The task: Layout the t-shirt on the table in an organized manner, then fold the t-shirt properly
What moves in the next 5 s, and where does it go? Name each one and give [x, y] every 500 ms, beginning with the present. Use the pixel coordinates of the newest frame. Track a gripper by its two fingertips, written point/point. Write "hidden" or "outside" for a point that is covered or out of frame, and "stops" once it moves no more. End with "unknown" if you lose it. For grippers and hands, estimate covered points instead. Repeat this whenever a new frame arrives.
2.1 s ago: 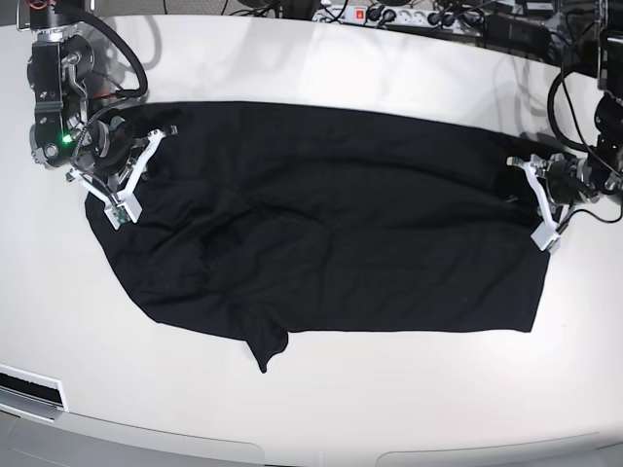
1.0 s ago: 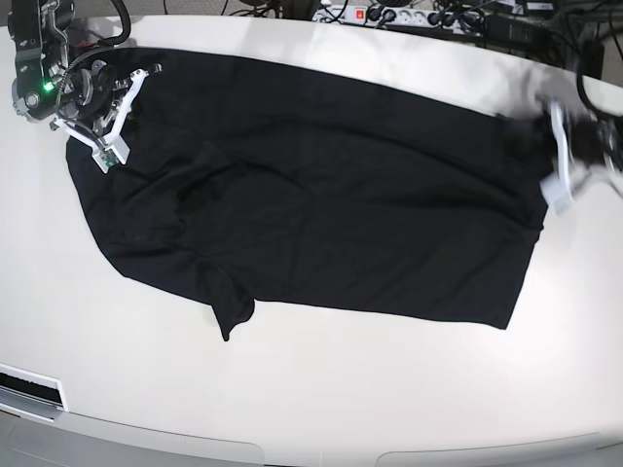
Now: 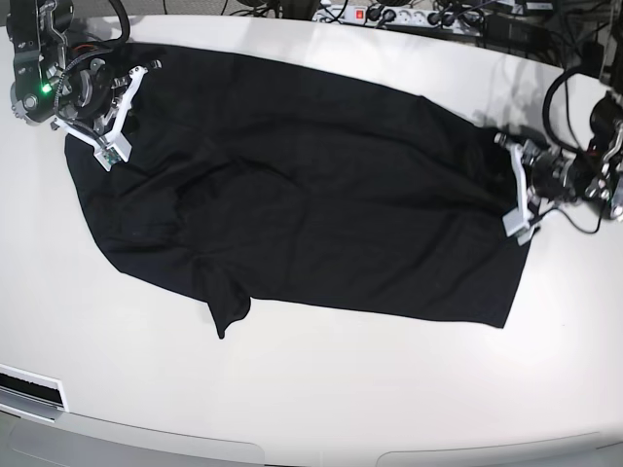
black t-shirt: [290, 184] [311, 154] [311, 142] stops
robot's left gripper: [497, 124]/[497, 124] [522, 69]/[522, 69] [526, 70]/[526, 69] [556, 153]/[555, 153] [582, 226]/[568, 229] [556, 237]/[535, 243] [513, 248]/[491, 252] [504, 252]/[503, 252] stops
robot's right gripper: [141, 89]/[140, 90] [138, 74]/[137, 75] [131, 64]/[130, 65] [115, 112]/[108, 116] [131, 120]/[119, 127] [134, 118]/[122, 125] [133, 118]/[122, 126] [137, 196]/[124, 201] [137, 263]/[115, 259] [140, 262]/[123, 253] [145, 250]/[135, 247]

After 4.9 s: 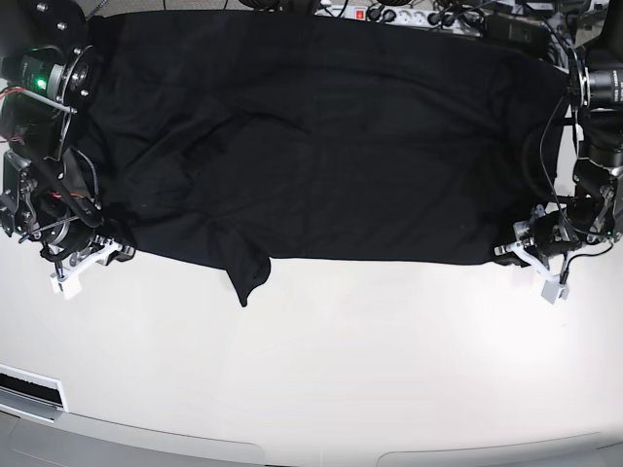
black t-shirt: [312, 140] [313, 140] [314, 140] [319, 147] [324, 153] [324, 143] [321, 123] [320, 106] stops
robot's left gripper: [504, 249]/[503, 249] [504, 249]/[503, 249] [506, 250]/[505, 250] [517, 266]/[516, 266] [514, 287]/[513, 287] [529, 243]/[529, 243] [548, 223]/[548, 223] [543, 160]/[543, 160] [550, 171]/[543, 171] [549, 151]/[534, 151] [546, 151]/[531, 151]
robot's right gripper: [137, 255]/[127, 252] [169, 244]/[158, 243] [165, 249]/[163, 249] [157, 271]/[155, 271] [167, 260]/[165, 261] [155, 221]/[153, 222] [128, 181]/[125, 182] [134, 157]/[132, 158] [137, 149]/[120, 159] [132, 209]/[108, 215] [189, 217]/[171, 213]

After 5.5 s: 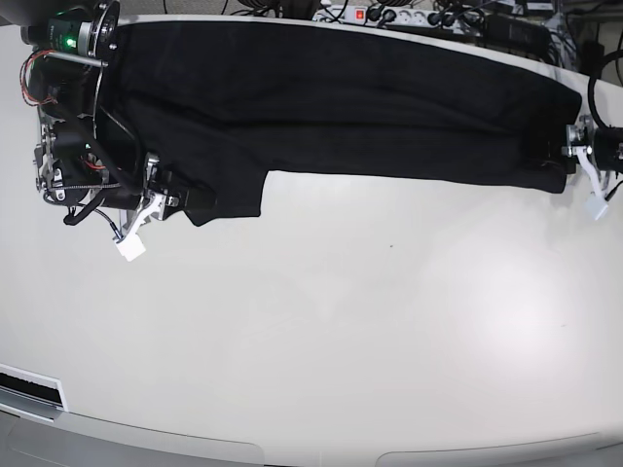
black t-shirt: [320, 106] [320, 103] [320, 101] [319, 100] [318, 100] [317, 105] [317, 105] [317, 111] [358, 126] [365, 131] [323, 126]
robot's left gripper: [546, 151]/[531, 151] [546, 151]/[531, 151] [544, 160]/[530, 161] [567, 201]/[554, 204] [603, 189]/[590, 194] [588, 146]/[573, 150] [556, 143]/[541, 146] [530, 137]/[528, 137] [589, 163]/[586, 162] [565, 170]/[563, 170] [475, 166]/[473, 164]
robot's right gripper: [208, 203]/[204, 202] [214, 178]/[213, 179] [219, 80]/[217, 82] [209, 93]/[187, 114] [212, 107]/[211, 108] [203, 109]/[202, 110] [203, 111]/[201, 111] [204, 117]/[202, 117] [219, 143]/[203, 151] [221, 153]/[205, 161] [222, 153]/[206, 161]

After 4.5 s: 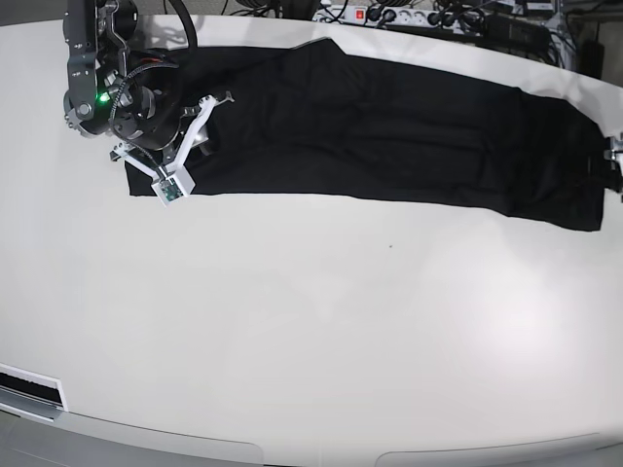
black t-shirt: [365, 131] [323, 126] [308, 125] [307, 125] [307, 125] [307, 125] [307, 125] [307, 120] [239, 139] [255, 154] [309, 152]
robot's left gripper: [565, 170]/[563, 170] [475, 166]/[473, 164] [426, 163]/[424, 162] [429, 162]/[419, 157] [493, 210]/[493, 210] [543, 218]/[542, 218] [541, 205]/[541, 205] stops
robot's right gripper: [221, 153]/[205, 161] [222, 153]/[206, 161] [222, 153]/[206, 161] [224, 154]/[208, 161] [184, 198]/[149, 207] [127, 139]/[99, 135] [165, 139]/[150, 132] [207, 126]/[195, 125] [121, 164]/[117, 166] [207, 174]/[202, 177] [356, 152]/[348, 160]

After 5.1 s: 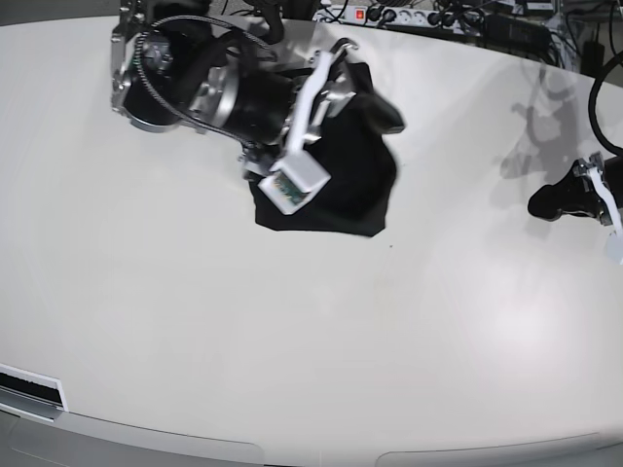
black t-shirt: [320, 151] [328, 147] [336, 143] [332, 145] [329, 147] [336, 166] [340, 175] [345, 174] [352, 173] stops
robot's left gripper: [541, 208]/[540, 208] [544, 209]/[544, 209] [436, 152]/[436, 151] [350, 66]/[350, 66] [360, 85]/[360, 84] [425, 198]/[425, 198] [476, 278]/[476, 278] [486, 215]/[485, 215] [482, 207]/[482, 206] [475, 148]/[474, 148] [458, 80]/[458, 80]
robot's right gripper: [404, 127]/[367, 170] [374, 135]/[333, 189] [319, 218]/[318, 219] [289, 222]/[289, 223] [267, 203]/[266, 204] [269, 171]/[268, 172] [230, 172]/[229, 172] [296, 94]/[295, 94] [256, 148]/[255, 149] [310, 134]/[309, 135] [232, 87]/[231, 88]

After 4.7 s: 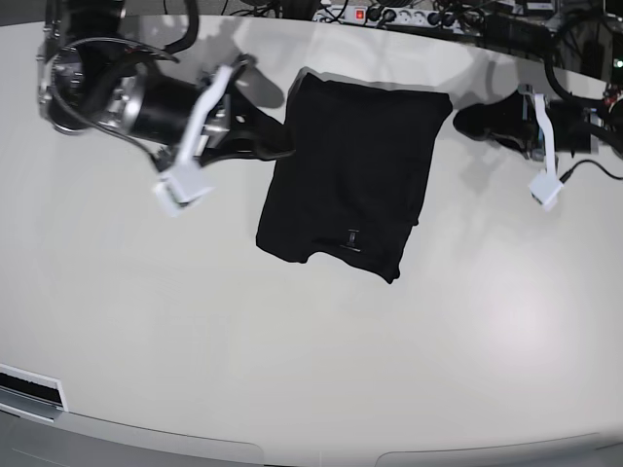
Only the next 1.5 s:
robot's left gripper: [467, 125]/[467, 125] [448, 39]/[448, 38] outside outside
robot's right gripper: [296, 140]/[295, 141] [206, 46]/[205, 46] outside outside

